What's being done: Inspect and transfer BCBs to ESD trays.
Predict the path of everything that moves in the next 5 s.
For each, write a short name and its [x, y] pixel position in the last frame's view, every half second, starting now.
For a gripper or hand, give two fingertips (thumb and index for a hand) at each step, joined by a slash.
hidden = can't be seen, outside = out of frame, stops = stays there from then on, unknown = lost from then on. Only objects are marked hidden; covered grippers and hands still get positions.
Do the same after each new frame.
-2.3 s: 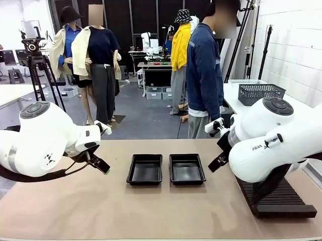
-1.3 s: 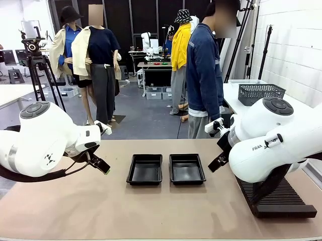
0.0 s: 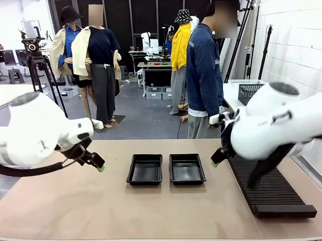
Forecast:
green circuit board: hidden hidden hidden hidden hidden [255, 82] [253, 76] [253, 75] [255, 74] [251, 80] [239, 96]
hand on the left: [217, 126]/[213, 129] [233, 100]/[231, 104] [249, 89]/[250, 93] [259, 94]/[262, 98] [260, 91]/[262, 95] [257, 81]/[258, 84] [252, 76]/[253, 79] [252, 74]/[257, 77] [254, 73]/[258, 77] [250, 78]/[252, 82] [238, 91]/[240, 95]
hand on the right: outside outside outside outside outside outside [236, 77]/[237, 80] [248, 71]/[252, 73] [249, 71]/[254, 73] [249, 72]/[254, 73] outside
robot's left gripper: [102, 170]/[85, 163] [80, 144]/[65, 148] [52, 123]/[43, 136] [24, 124]/[21, 140] [19, 127]/[19, 144] stops
robot's right gripper: [231, 157]/[214, 165] [250, 140]/[235, 140] [280, 133]/[275, 124] [305, 128]/[310, 116] [308, 132]/[315, 119] stops

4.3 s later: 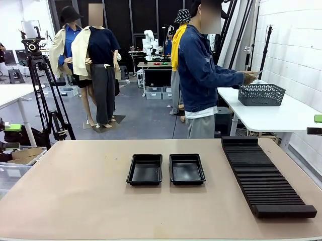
green circuit board: [256, 74] [244, 89] [232, 105] [233, 126] [255, 155] [260, 165] stops
hand on the left: [255, 73]/[257, 77] [242, 86]/[245, 90] [230, 99]/[233, 102] [232, 118]/[236, 122] [255, 146]/[259, 151] [260, 157]/[264, 161] [254, 146]/[258, 150] [232, 125]/[235, 128] [201, 139]/[197, 144] [224, 124]/[221, 129] [257, 81]/[257, 86]
robot's right gripper: [307, 131]/[314, 119] [307, 131]/[314, 119] [307, 131]/[314, 119] [307, 131]/[314, 119] [307, 131]/[314, 119] [307, 131]/[314, 119] [307, 131]/[314, 119] [307, 131]/[314, 119] [307, 131]/[314, 119] [307, 131]/[314, 119] [298, 129]/[302, 118]

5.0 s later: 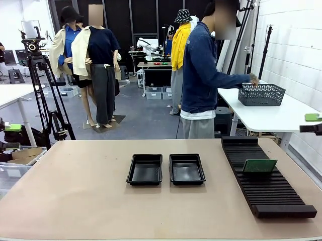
hand on the left: [257, 81]/[257, 86] [258, 88]/[260, 92] [260, 94]/[263, 98] [262, 74]/[264, 77] [259, 72]/[262, 75] [260, 75]/[263, 78] [259, 75]/[262, 78] [258, 75]/[261, 78] [257, 75]/[260, 78] [260, 72]/[264, 74] [259, 72]/[263, 74]
robot's right gripper: [298, 129]/[302, 118] [272, 133]/[270, 130] [268, 147]/[270, 153] [265, 151]/[272, 164] [264, 151]/[275, 166] [260, 152]/[269, 166] [258, 155]/[267, 170] [259, 159]/[265, 168] [260, 164]/[261, 166] [261, 163]/[261, 164] [259, 160]/[259, 160]

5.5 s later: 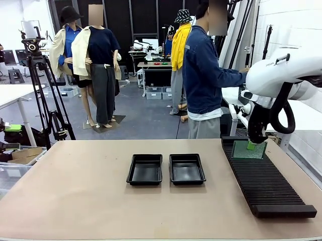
green circuit board: [249, 150] [241, 144] [230, 147] [207, 145] [188, 150] [174, 154] [160, 158] [149, 161] [148, 160] [147, 159] [147, 164]
robot's right gripper: [250, 148]/[250, 149] [241, 143]/[241, 143] [230, 146]/[229, 146] [209, 139]/[208, 139] [189, 147]/[188, 147] [171, 157]/[170, 156] [156, 159]/[156, 158] [151, 156]/[150, 156] [148, 156]/[147, 156] [149, 156]/[149, 156] [149, 160]/[148, 160]

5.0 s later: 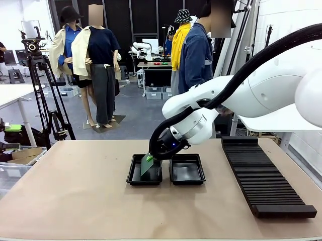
green circuit board: [147, 164] [146, 167] [146, 167] [146, 168] [146, 170] [147, 173] stops
robot's left gripper: [20, 129]/[19, 145] [20, 129]/[19, 145] [20, 129]/[19, 145] [20, 129]/[19, 145] [20, 129]/[19, 145] [20, 129]/[19, 145] [20, 129]/[19, 145] [20, 129]/[19, 145] [20, 129]/[19, 145] [20, 129]/[19, 145] [37, 123]/[33, 141]
robot's right gripper: [149, 160]/[148, 160] [148, 163]/[148, 163] [148, 163]/[148, 163] [148, 162]/[145, 160] [153, 165]/[140, 159] [158, 161]/[138, 156] [158, 160]/[139, 155] [158, 160]/[138, 154] [158, 160]/[138, 154] [158, 160]/[139, 154] [163, 141]/[144, 133]

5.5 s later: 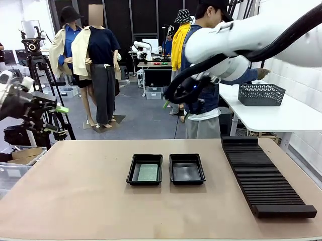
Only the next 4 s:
green circuit board: [264, 73] [262, 73] [260, 73] [260, 72] [261, 73] [259, 73] [254, 74] [253, 82] hidden
hand on the left: [265, 71]/[270, 72] [261, 72]/[265, 75] [258, 73]/[261, 76] [259, 73]/[262, 76] [260, 72]/[263, 74] [258, 74]/[263, 77] [255, 75]/[260, 79] [246, 80]/[250, 84] [237, 87]/[240, 92]
hand on the right: outside outside [247, 71]/[251, 71] [249, 71]/[254, 71] [251, 70]/[256, 71] [251, 70]/[256, 70] [246, 72]/[249, 70] [238, 78]/[242, 78] [225, 79]/[228, 80]
robot's left gripper: [68, 112]/[58, 128] [91, 115]/[75, 127] [109, 120]/[89, 128] [122, 128]/[101, 133] [129, 138]/[108, 142] [137, 149]/[116, 152] [139, 159]/[119, 162] [141, 164]/[121, 168] [142, 167]/[123, 171]
robot's right gripper: [185, 119]/[166, 108] [217, 114]/[202, 99] [243, 120]/[232, 101] [258, 129]/[250, 109] [265, 138]/[260, 118] stops

